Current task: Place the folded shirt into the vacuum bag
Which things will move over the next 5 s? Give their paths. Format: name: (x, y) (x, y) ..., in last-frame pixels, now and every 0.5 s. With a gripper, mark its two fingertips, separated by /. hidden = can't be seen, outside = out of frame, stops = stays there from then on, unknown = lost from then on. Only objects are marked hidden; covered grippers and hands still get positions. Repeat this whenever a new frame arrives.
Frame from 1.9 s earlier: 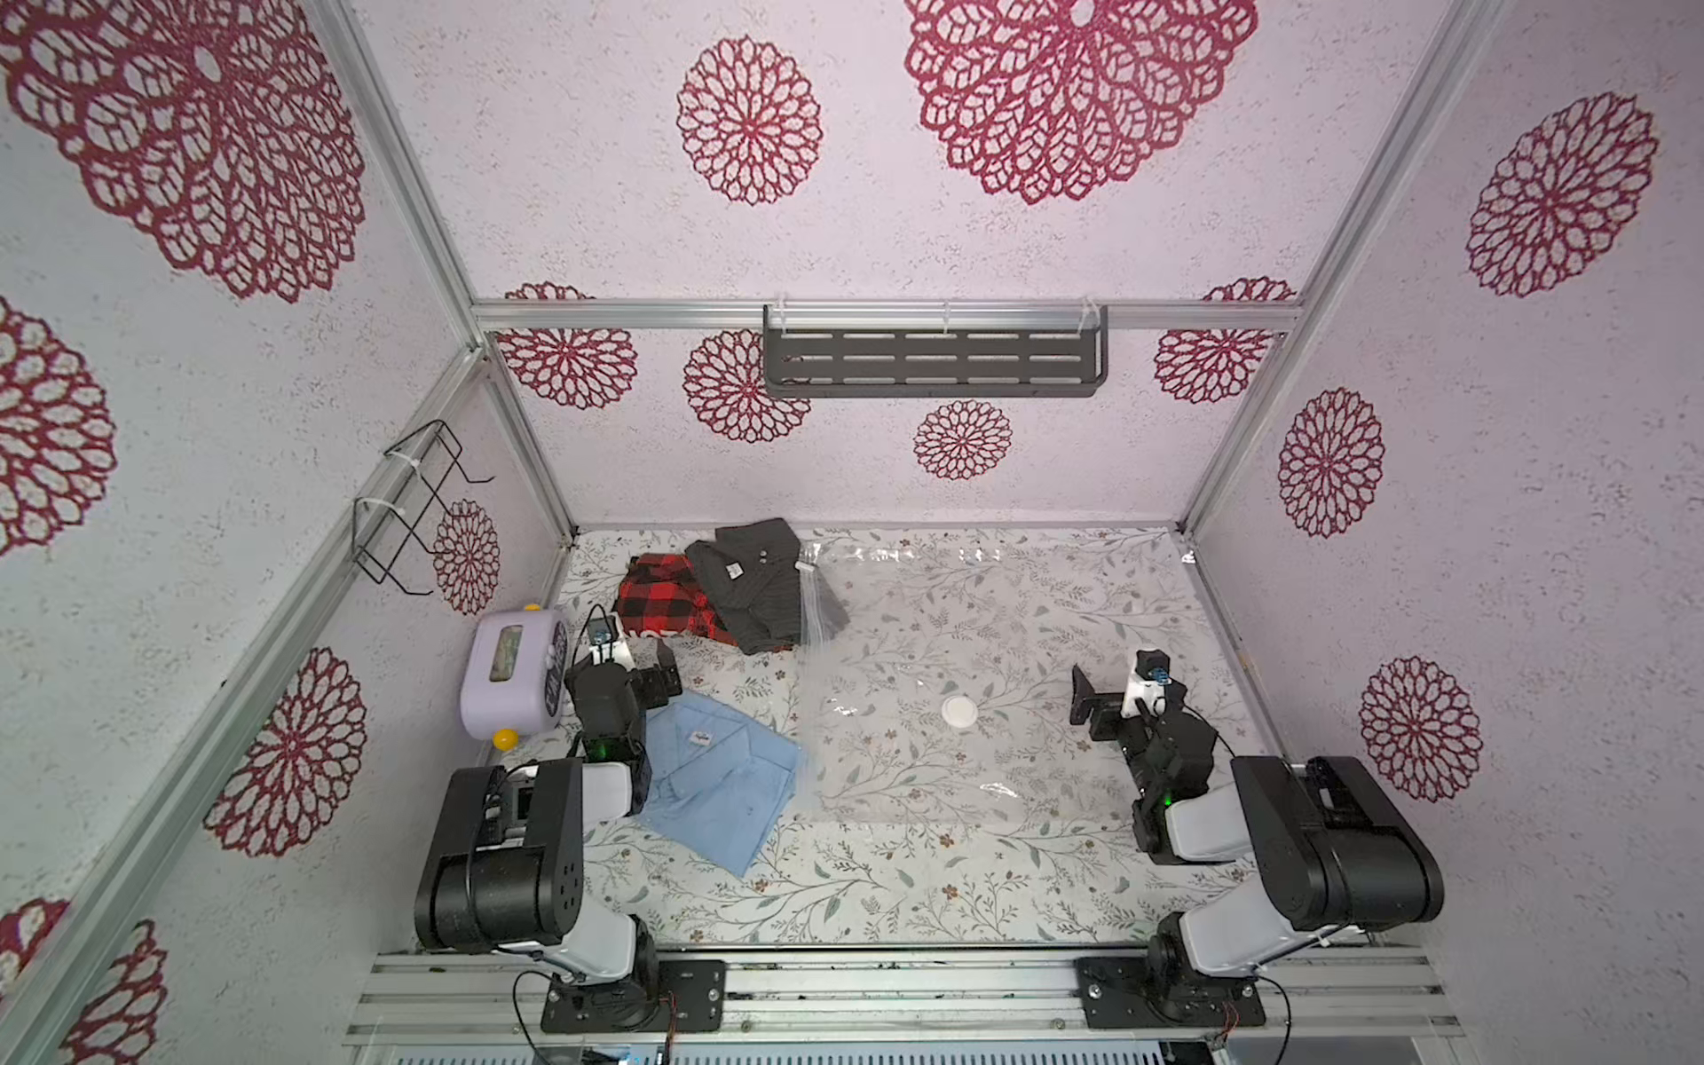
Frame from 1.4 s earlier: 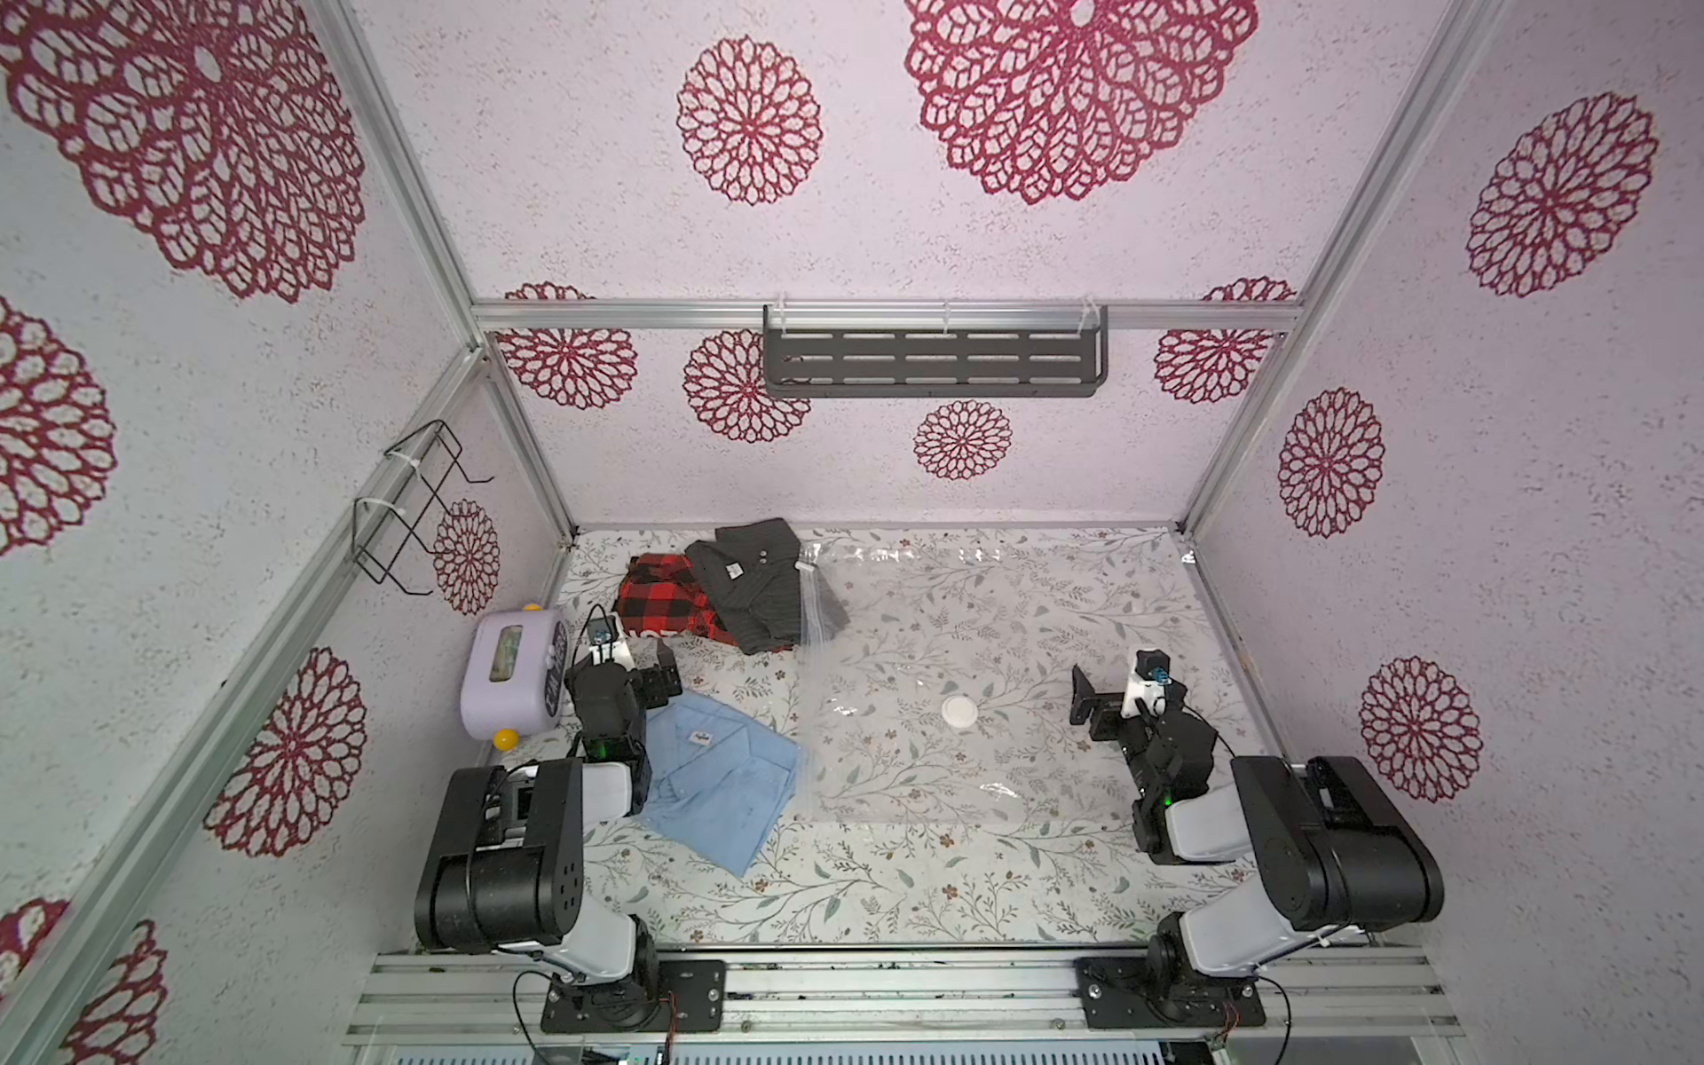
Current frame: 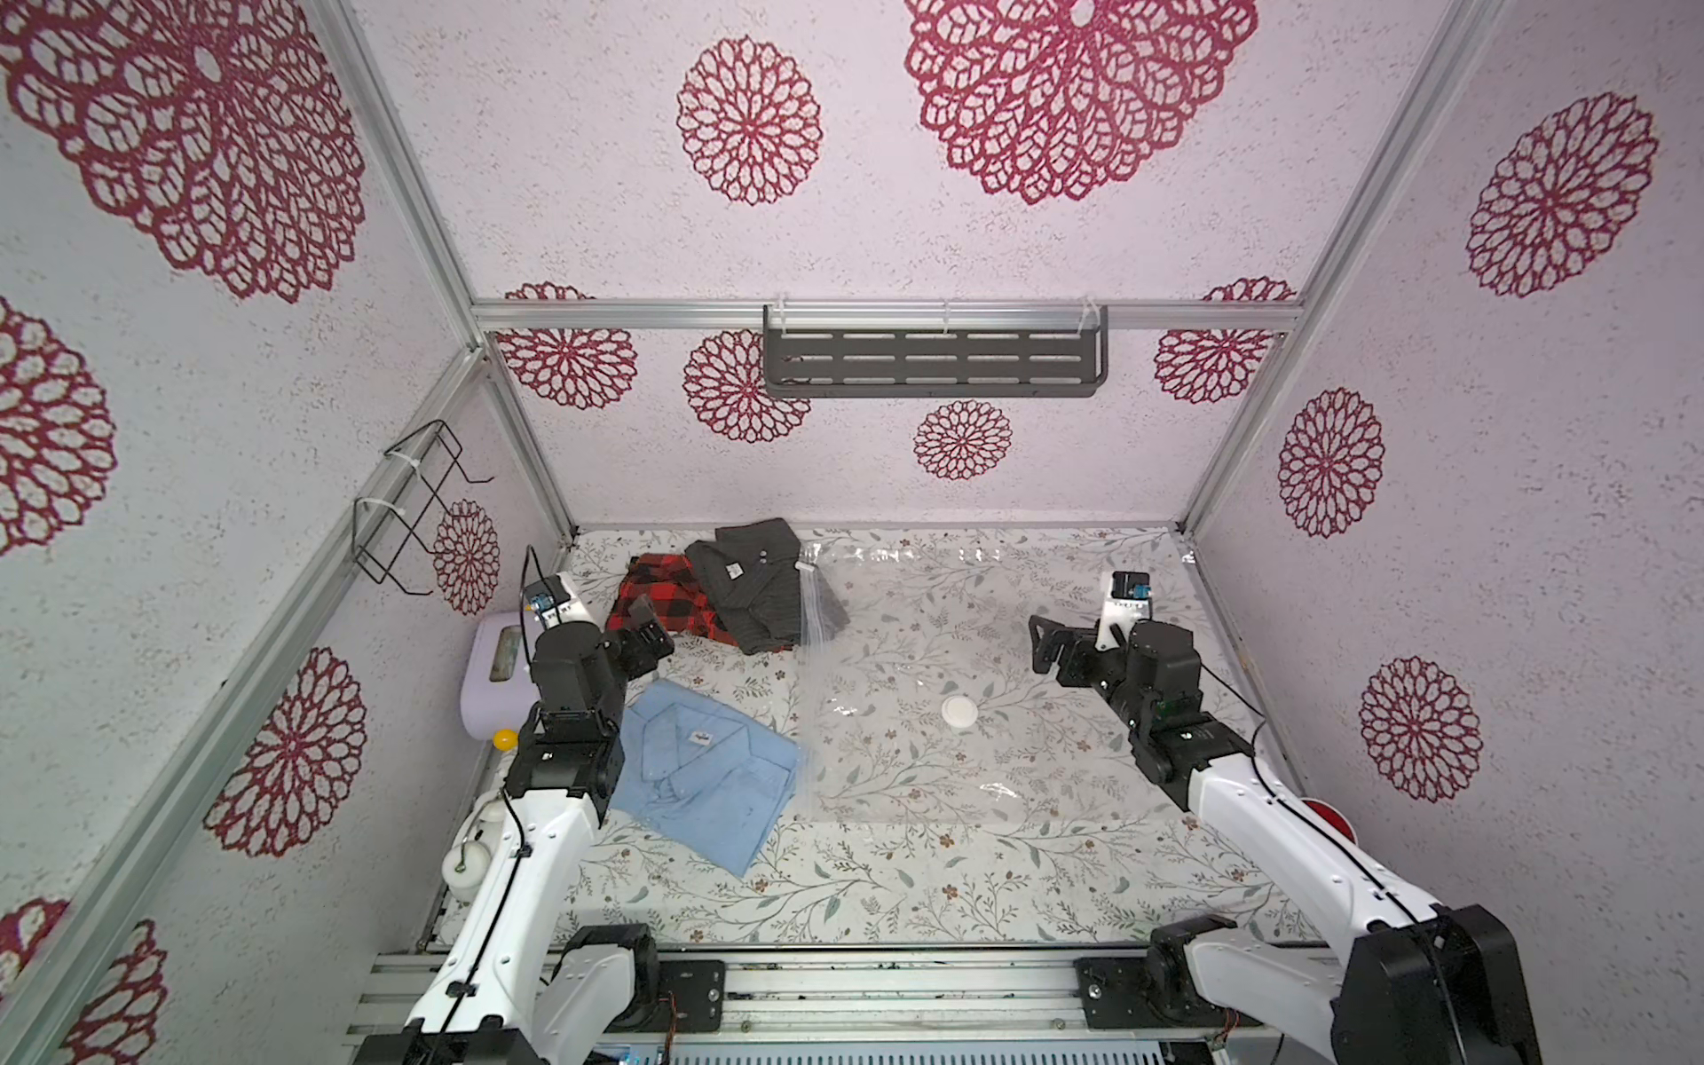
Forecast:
clear plastic vacuum bag: (1001, 682) (1001, 682) (1001, 682) (1023, 682) (1038, 687) stops
robot's left gripper: (580, 632)/(646, 600) (676, 682)/(724, 648) (766, 684)/(814, 661) (809, 688)/(856, 669) (790, 674)/(835, 653) (775, 679)/(807, 657) (780, 683)/(804, 665) (785, 688)/(811, 667) (838, 675)/(869, 655) stops
robot's right gripper: (1033, 620)/(1096, 623) (1009, 656)/(1066, 662) (997, 691)/(1051, 703) (1050, 674)/(1103, 697) (1005, 661)/(1059, 672) (884, 661)/(928, 651) (835, 666)/(873, 653) (865, 664)/(872, 661) (886, 655)/(888, 655) (933, 639)/(934, 638) (959, 618)/(961, 618)

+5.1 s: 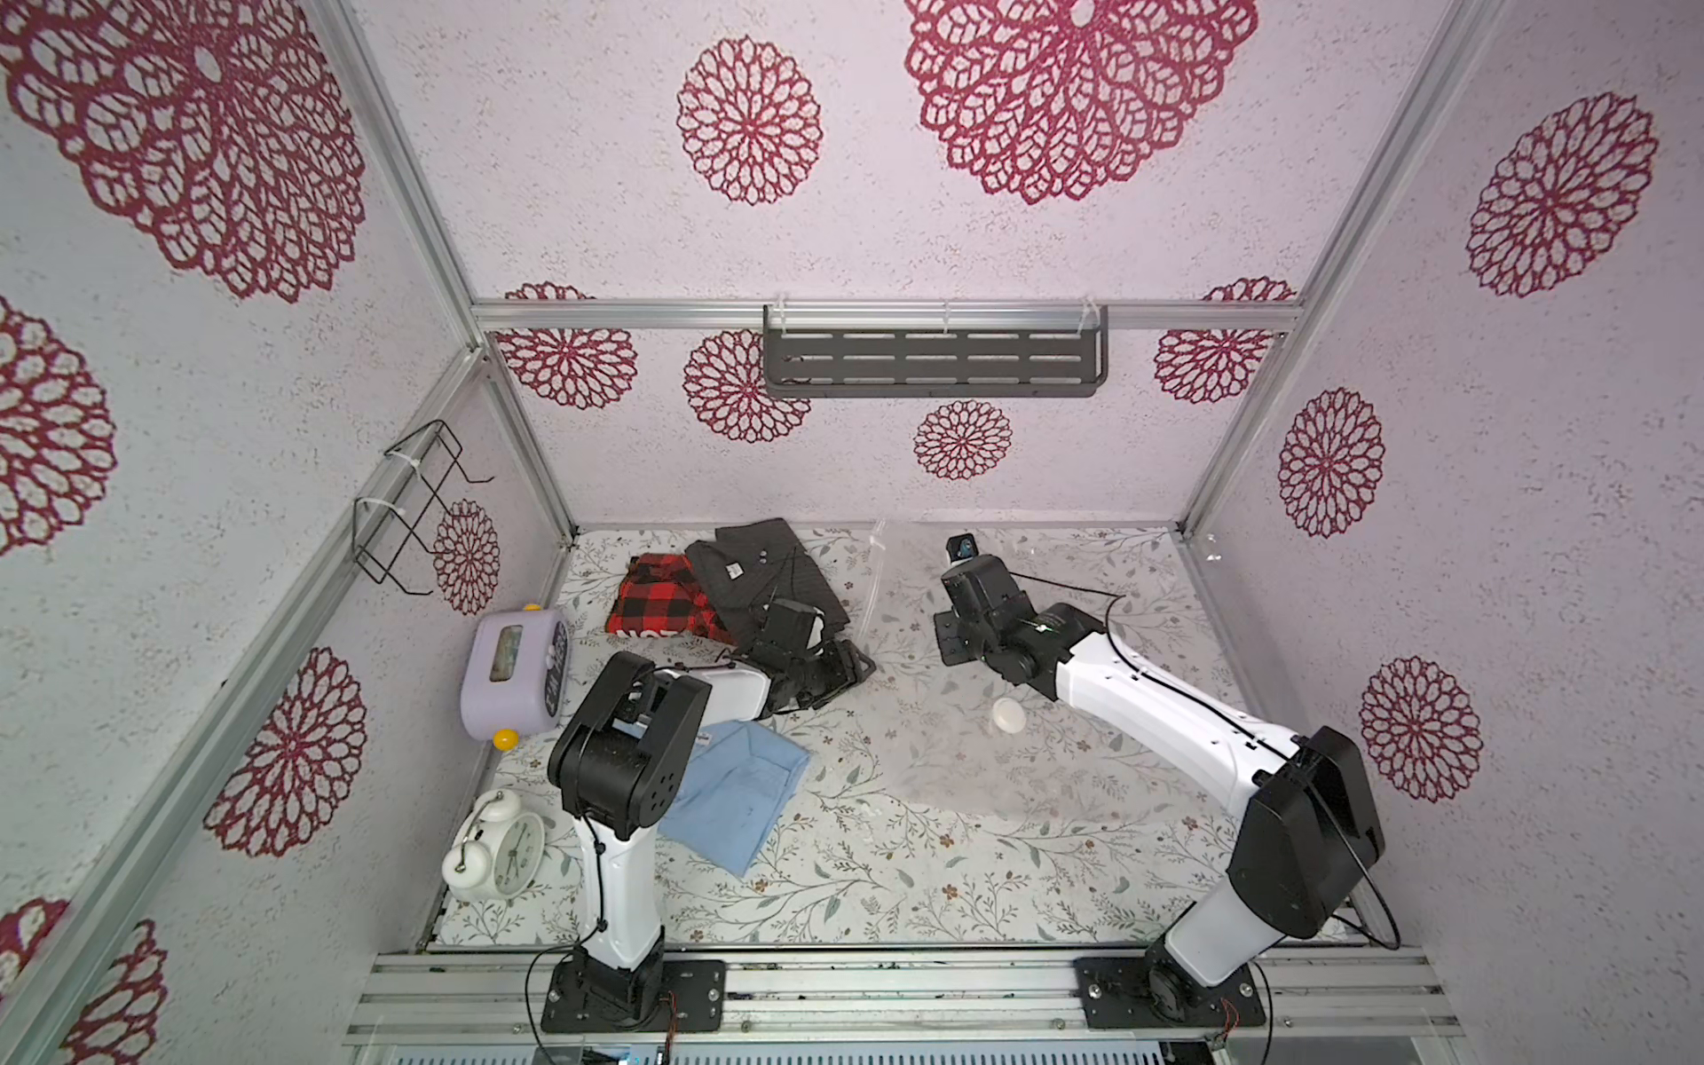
light blue folded shirt: (706, 775) (706, 775) (706, 775) (706, 775) (706, 775) (706, 775) (706, 775) (706, 775) (706, 775) (715, 764) (729, 745)
robot's left gripper: (849, 683)/(875, 666) (843, 674)/(881, 653) (858, 683)/(883, 672) (904, 708)/(925, 699) (864, 688)/(904, 673) (726, 747)/(783, 716) (638, 714)/(701, 677) (643, 701)/(700, 670) (661, 710)/(701, 688) (701, 693)/(703, 691) (730, 651)/(756, 633)
robot's right gripper: (961, 620)/(962, 619) (950, 640)/(951, 639) (921, 660)/(922, 659) (959, 660)/(961, 659) (953, 666)/(955, 666) (933, 678)/(934, 677) (916, 682)/(918, 681) stops

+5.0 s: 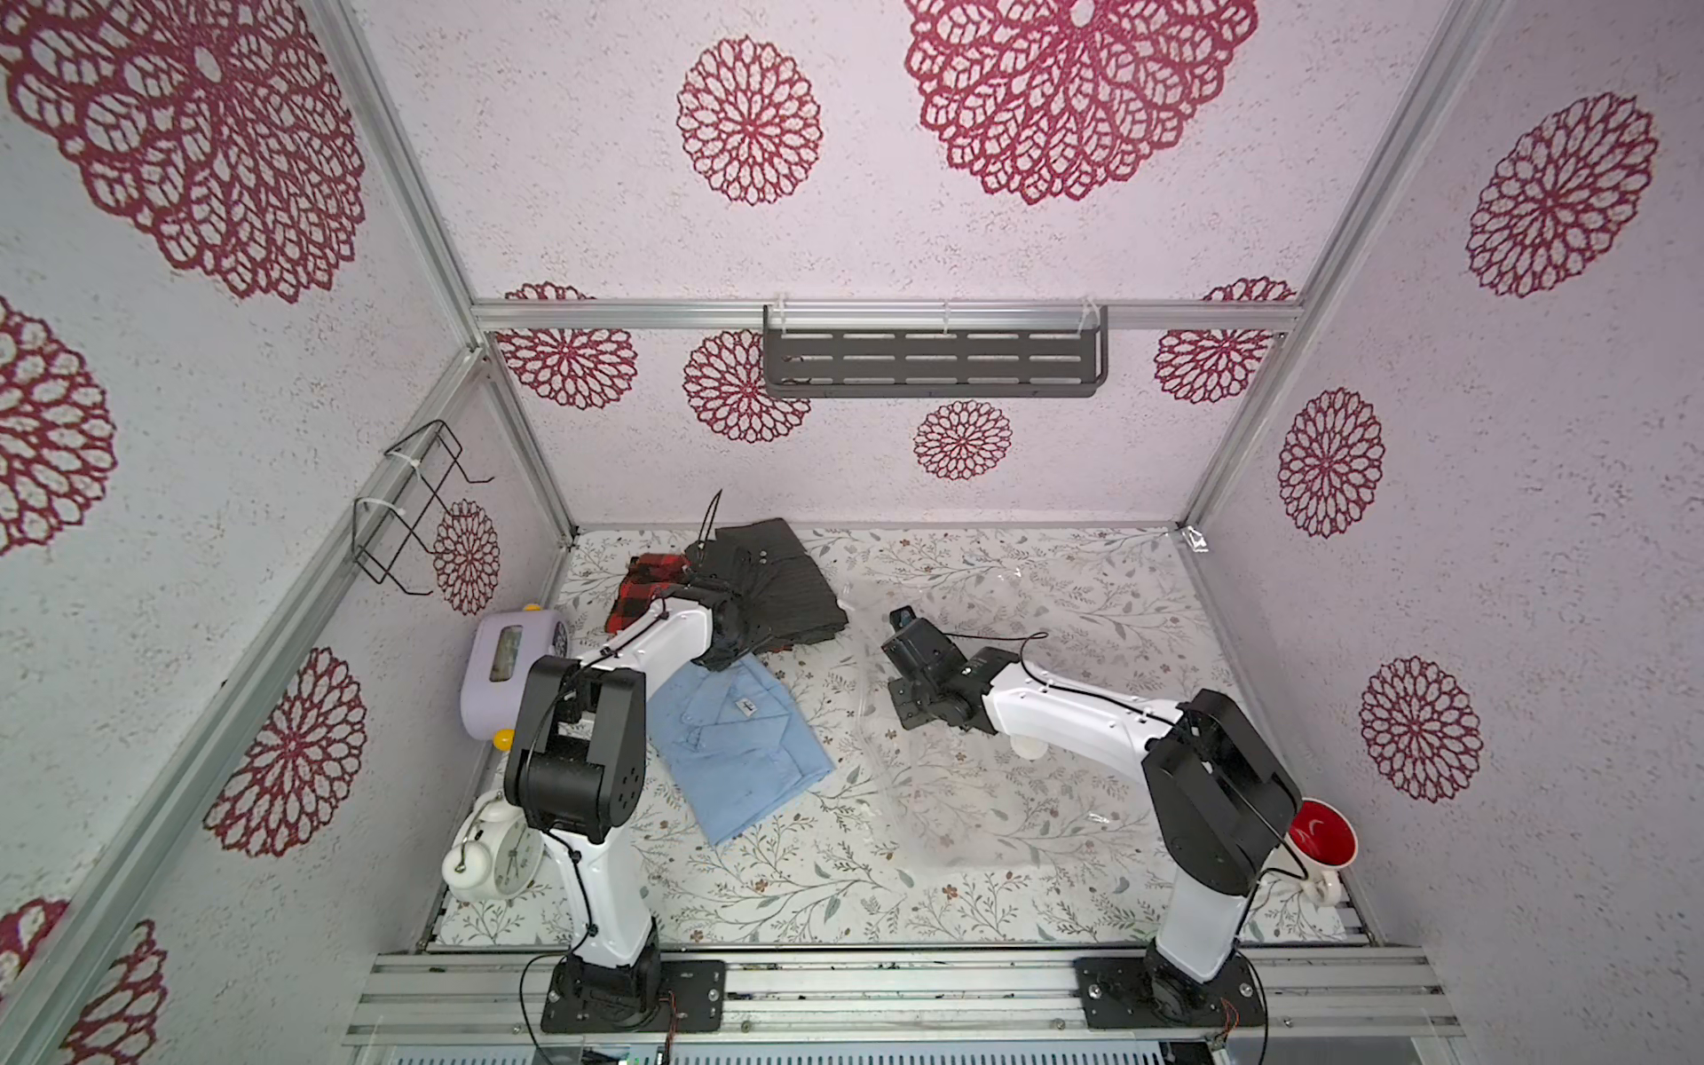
light blue folded shirt: (729, 745) (731, 742) (735, 742) (739, 745) (764, 743) (793, 751) stops
robot's left gripper: (730, 651)/(756, 633) (756, 692)/(807, 677) (774, 773)/(829, 766) (806, 768)/(810, 767) (831, 746)/(835, 745) (868, 757)/(872, 756) (886, 766)/(890, 765) (876, 779)/(881, 777) (878, 777)/(882, 776) (878, 777)/(882, 776) (864, 760)/(869, 759)

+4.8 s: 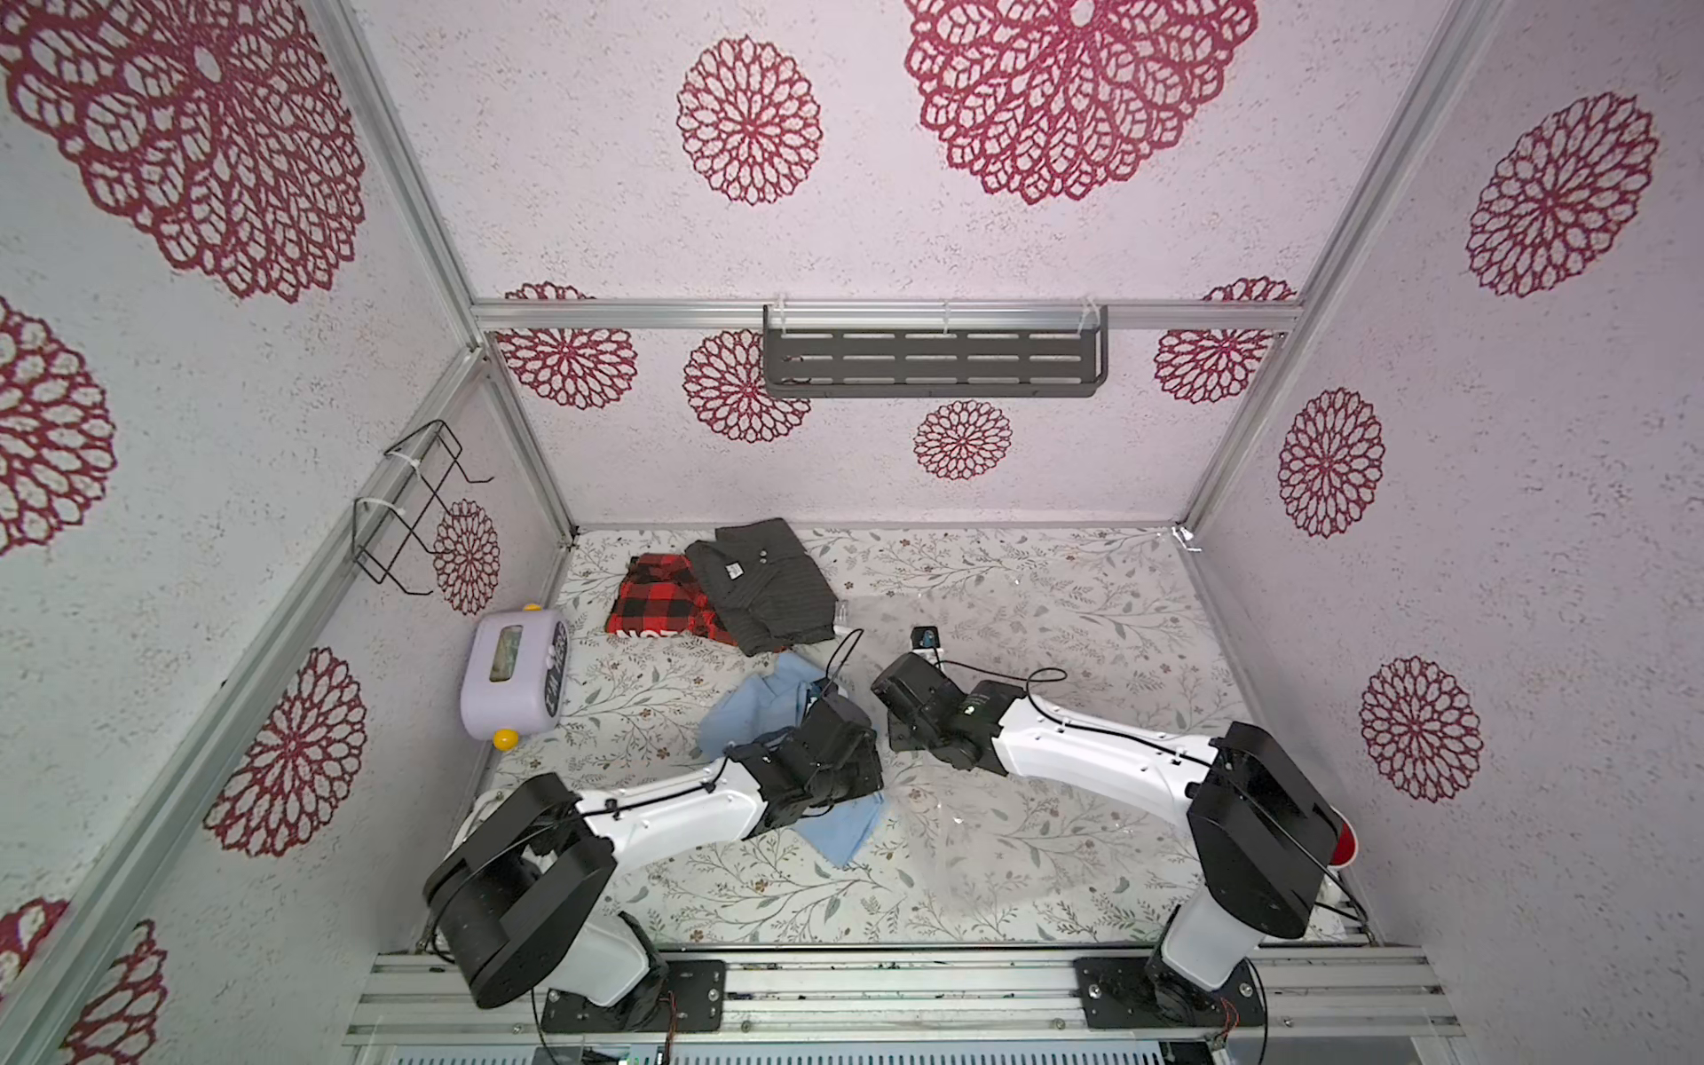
light blue folded shirt: (801, 756) (809, 756) (824, 762) (831, 766) stops
robot's left gripper: (873, 768)/(877, 767) (870, 763)/(874, 762) (896, 774)/(900, 773) (901, 790)/(924, 783) (853, 766)/(889, 756) (868, 778)/(884, 770) (885, 778)/(901, 770) (883, 779)/(907, 769) (756, 713)/(803, 691) (732, 704)/(777, 684) (776, 698)/(817, 684)

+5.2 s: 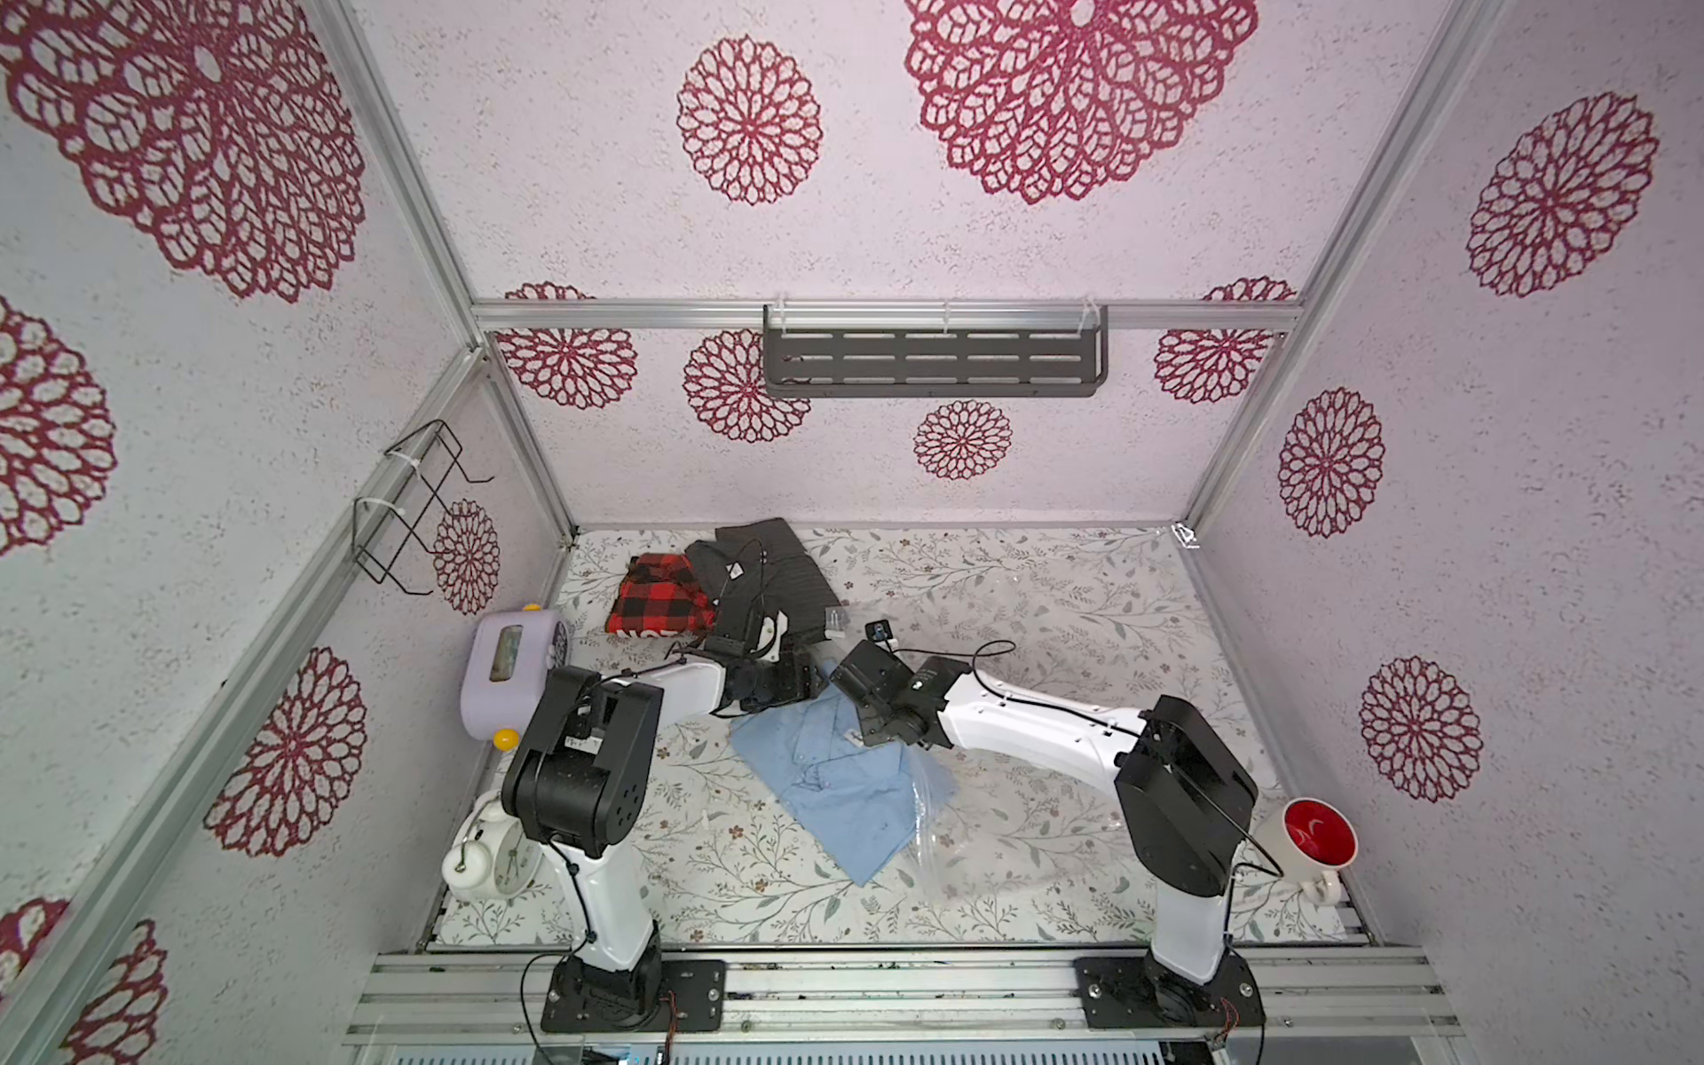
light blue folded shirt: (844, 769) (855, 781) (860, 783) (860, 783) (861, 783) (866, 785) (871, 783) (871, 783) (871, 783) (876, 783) (881, 769)
robot's left gripper: (789, 694)/(828, 683) (815, 695)/(819, 694) (833, 683)/(840, 682) (790, 681)/(831, 676) (795, 698)/(835, 697) (822, 700)/(824, 700) (832, 682)/(856, 677) (760, 711)/(819, 692) (768, 796)/(817, 768) (816, 788)/(827, 779) (831, 753)/(834, 750)

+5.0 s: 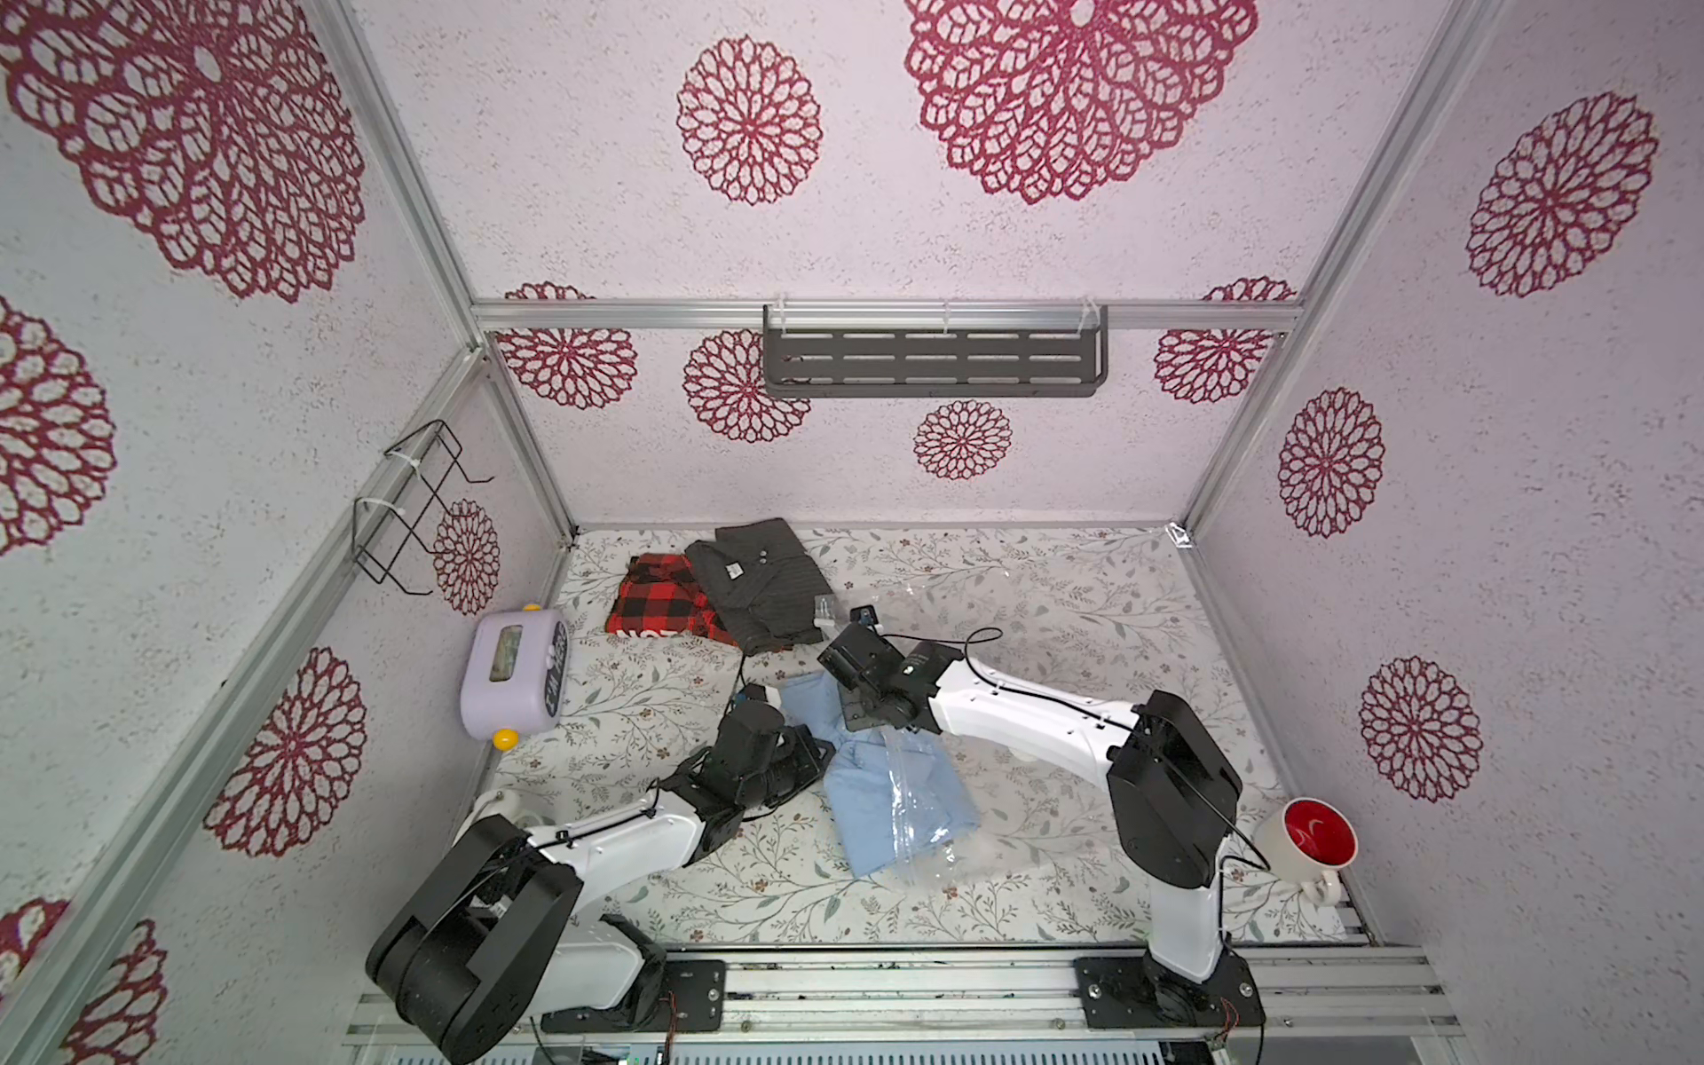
light blue folded shirt: (881, 769) (908, 756) (919, 749) (925, 742) (934, 727) (948, 714) (957, 707) (966, 700) (977, 696) (990, 693) (1004, 690)
robot's left gripper: (831, 753)/(834, 750) (857, 738)/(860, 736) (869, 726)/(872, 724) (880, 710)/(882, 708) (881, 715)/(884, 712) (904, 687)/(906, 684) (900, 703)/(901, 701) (923, 674)/(924, 671) (939, 677)/(941, 674) (962, 659)/(964, 656) (983, 663)/(987, 658)
robot's right gripper: (869, 697)/(871, 696) (868, 698)/(870, 698) (878, 693)/(879, 693) (875, 689)/(877, 689) (876, 678)/(878, 678) (870, 663)/(872, 663) (879, 656)/(880, 656) (872, 653)/(874, 653) (871, 640)/(873, 640) (866, 622)/(868, 622) (868, 620)/(870, 620)

